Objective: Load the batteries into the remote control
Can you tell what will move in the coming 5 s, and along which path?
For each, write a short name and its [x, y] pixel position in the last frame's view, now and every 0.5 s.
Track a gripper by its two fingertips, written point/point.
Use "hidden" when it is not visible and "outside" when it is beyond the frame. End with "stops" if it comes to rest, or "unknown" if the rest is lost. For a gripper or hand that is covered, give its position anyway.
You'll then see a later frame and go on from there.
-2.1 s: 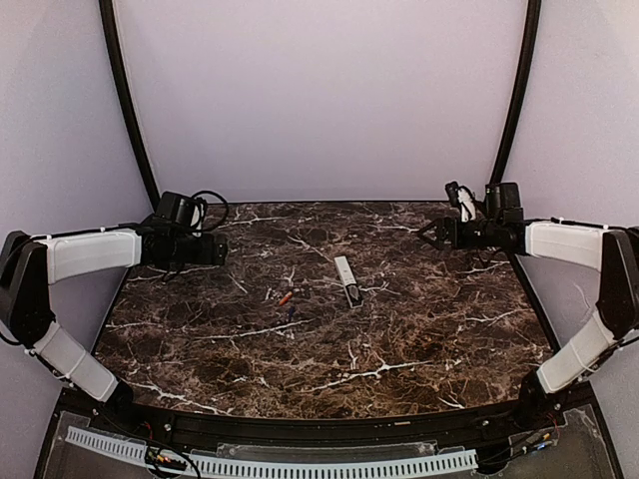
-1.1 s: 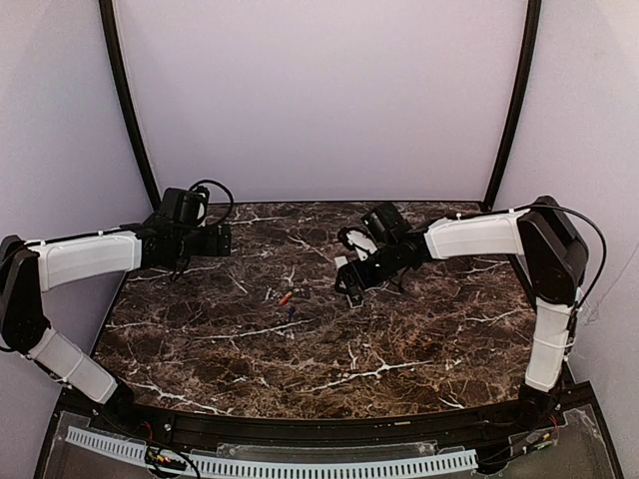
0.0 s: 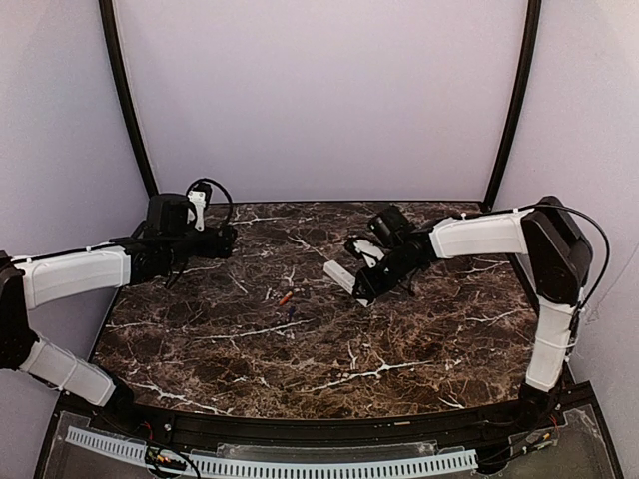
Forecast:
white remote control: [347, 283] [353, 280] [353, 312] [352, 325] [353, 328] [357, 323] [355, 288] [341, 270] [336, 298] [331, 325] [329, 332]
white battery cover: [346, 284] [353, 280] [353, 312] [352, 325] [353, 328] [357, 323] [355, 288] [342, 270] [337, 298] [331, 325] [329, 332]
robot's left gripper: [200, 228]/[237, 233] [281, 258]/[297, 302] [325, 290]/[318, 336] [334, 307]/[327, 329] [335, 313]/[331, 326] [342, 314]/[340, 328] [344, 270]/[345, 282] [329, 294]/[325, 300] [320, 330]/[315, 332] [319, 347]/[311, 349] [318, 349]/[309, 352]
robot's right gripper: [356, 295]/[364, 291] [365, 293]/[371, 290] [363, 327]/[367, 325] [361, 334]/[364, 333] [360, 336]/[364, 335] [371, 278]/[381, 268] [402, 248]/[413, 219] [402, 300]/[400, 254] [383, 319]/[375, 271] [368, 345]/[357, 304] [365, 344]/[355, 308]

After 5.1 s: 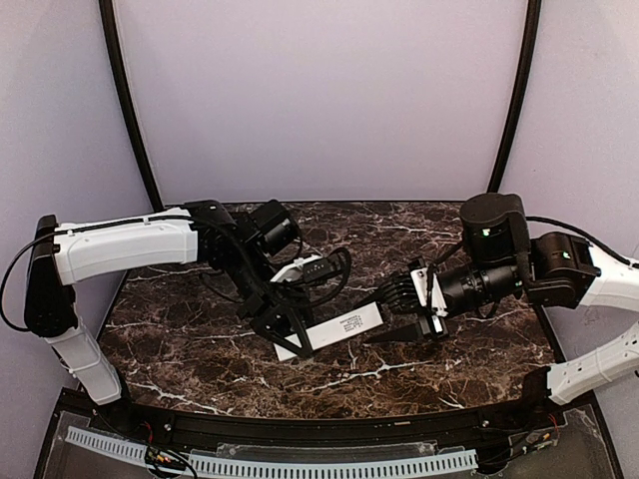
white remote control: [329, 332] [329, 335] [347, 311] [372, 247] [362, 241] [360, 237] [361, 236] [360, 237] [362, 236] [360, 239] [358, 240]
white battery cover: [329, 332] [329, 335] [347, 310] [372, 245] [362, 238] [360, 234] [361, 233] [360, 235] [362, 233] [360, 237] [358, 238]
robot's left gripper: [317, 350]/[309, 353] [317, 352]/[306, 355] [298, 255]/[288, 273] [294, 218]/[305, 218] [324, 228]/[329, 224] [332, 234]/[334, 231] [333, 223]/[333, 219] [331, 229]/[334, 227] [330, 224]/[332, 221] [321, 227]/[328, 225] [315, 225]/[324, 224]
robot's right gripper: [364, 342]/[356, 309] [363, 338]/[357, 316] [374, 326]/[373, 306] [398, 259]/[406, 243] [382, 258]/[390, 242] [380, 256]/[389, 240] [385, 256]/[393, 240] [382, 262]/[390, 246] stops

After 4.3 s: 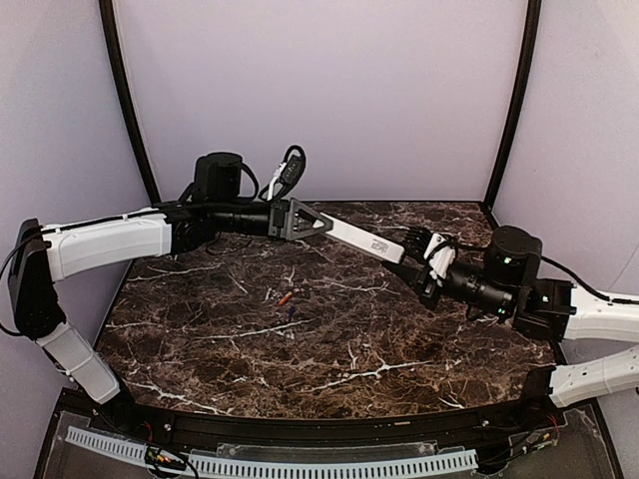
white remote control: [360, 238] [358, 239] [356, 240] [356, 241] [357, 244] [368, 239] [376, 240] [375, 247] [371, 255] [366, 264] [350, 290]
white battery cover: [360, 237] [358, 237] [356, 238] [354, 235] [354, 231] [345, 215] [327, 204] [328, 218] [336, 244] [345, 271] [348, 279]
robot's left gripper: [324, 227]/[331, 225] [316, 226]/[325, 225] [318, 225]/[323, 225] [319, 222]/[320, 221] [322, 216]/[322, 215] [307, 194]/[307, 194] [283, 175]/[283, 174] [315, 243]/[315, 242] [322, 260]/[326, 257] [304, 258]/[323, 245] [295, 221]/[294, 209]
robot's right gripper: [383, 262]/[391, 246] [380, 261]/[388, 246] [378, 262]/[386, 247] [378, 262]/[386, 247] [379, 264]/[387, 250] [389, 259]/[398, 244] [394, 266]/[402, 252] [403, 262]/[412, 247] [401, 264]/[409, 250] [397, 272]/[405, 257] [379, 304]/[382, 286]

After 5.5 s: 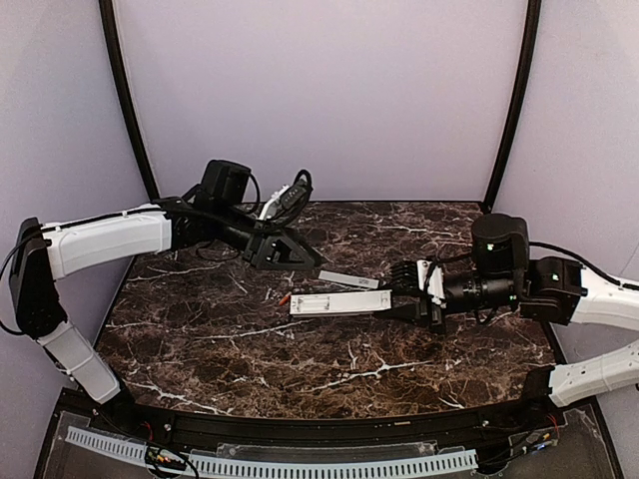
white remote control: [340, 304] [339, 311] [338, 313] [337, 303] [331, 267] [322, 236] [324, 225] [332, 234] [333, 238] [336, 237] [342, 243]
robot's left gripper: [322, 264]/[313, 267] [324, 304]/[317, 306] [325, 313]/[318, 314] [326, 316]/[322, 317] [318, 268]/[316, 269] [308, 234]/[310, 235] [310, 230]/[311, 231] [322, 242]/[322, 243] [325, 247]/[326, 248] [326, 245]/[327, 245] [315, 240]/[324, 242]
robot's right gripper: [374, 314]/[373, 295] [372, 321]/[370, 301] [373, 321]/[371, 302] [373, 323]/[371, 297] [386, 294]/[404, 239] [382, 241]/[403, 218] [375, 222]/[382, 216] [363, 206]/[363, 210] [354, 208]/[354, 212] [350, 212]/[349, 215] [355, 217]/[354, 219]

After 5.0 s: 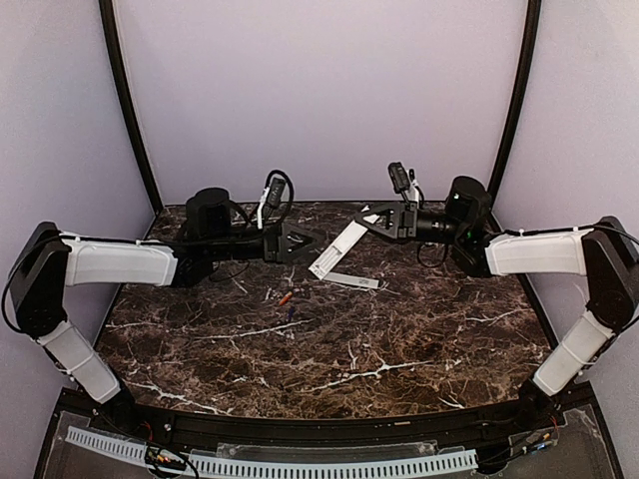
white remote control: [342, 243] [360, 248] [372, 256] [378, 266] [378, 268] [377, 269] [378, 273] [378, 281] [370, 284] [358, 286] [351, 286]
orange battery: [286, 297] [286, 297] hidden hidden hidden [286, 297] [286, 297] hidden [308, 280] [326, 294] [331, 299]
robot's left gripper: [311, 239]/[322, 240] [260, 232]/[285, 237] [266, 271]/[280, 277] [280, 297]/[290, 303] [282, 288]/[291, 294] [276, 291]/[285, 297] [279, 300]/[285, 304] [282, 301]/[285, 303] [305, 273]/[308, 275] [320, 301]/[323, 303] [320, 306]/[323, 308]
robot's right gripper: [357, 217]/[356, 219] [378, 220]/[378, 222] [385, 231]/[385, 233] [391, 242]/[391, 244] [392, 243]/[392, 246] [391, 244]/[391, 247] [391, 247]/[392, 250] [390, 259]/[391, 262] [385, 261]/[385, 264] [368, 265]/[369, 268] [361, 262]/[362, 266]

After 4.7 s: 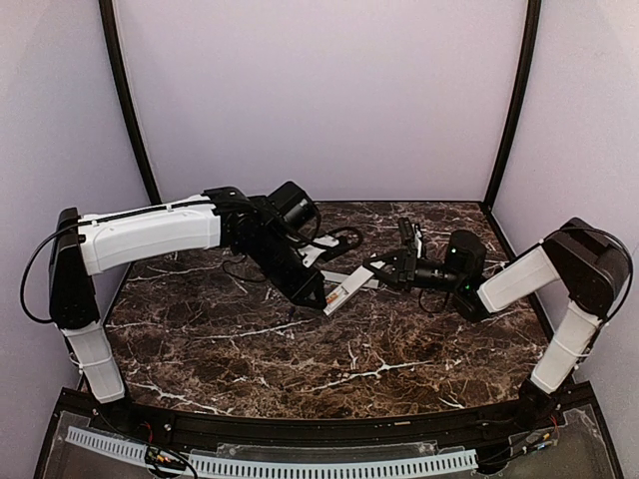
white remote control: [352, 285] [349, 286] [346, 286] [343, 288] [342, 288] [342, 290] [341, 291] [340, 292] [340, 294] [340, 298] [339, 303]
orange battery: [330, 299] [331, 298] [331, 297] [332, 298] [324, 306] [321, 306] [321, 304] [322, 305] [324, 307] [326, 312] [326, 318]
robot's left gripper: [322, 305]/[324, 307] [320, 307]/[323, 310] [322, 305]/[325, 307] [324, 304]/[327, 307] [322, 302]/[329, 307] [324, 300]/[327, 303] [326, 299]/[329, 301] [328, 299]/[334, 304] [329, 289]/[339, 298] [302, 267]/[312, 295] [308, 297]/[304, 323]
robot's right gripper: [364, 263]/[365, 267] [360, 263]/[361, 266] [359, 264]/[359, 268] [357, 266]/[358, 270] [356, 266]/[357, 271] [357, 267]/[357, 271] [357, 268]/[357, 273] [357, 269]/[357, 274] [357, 271]/[357, 276] [356, 275]/[356, 280] [354, 278]/[353, 283]

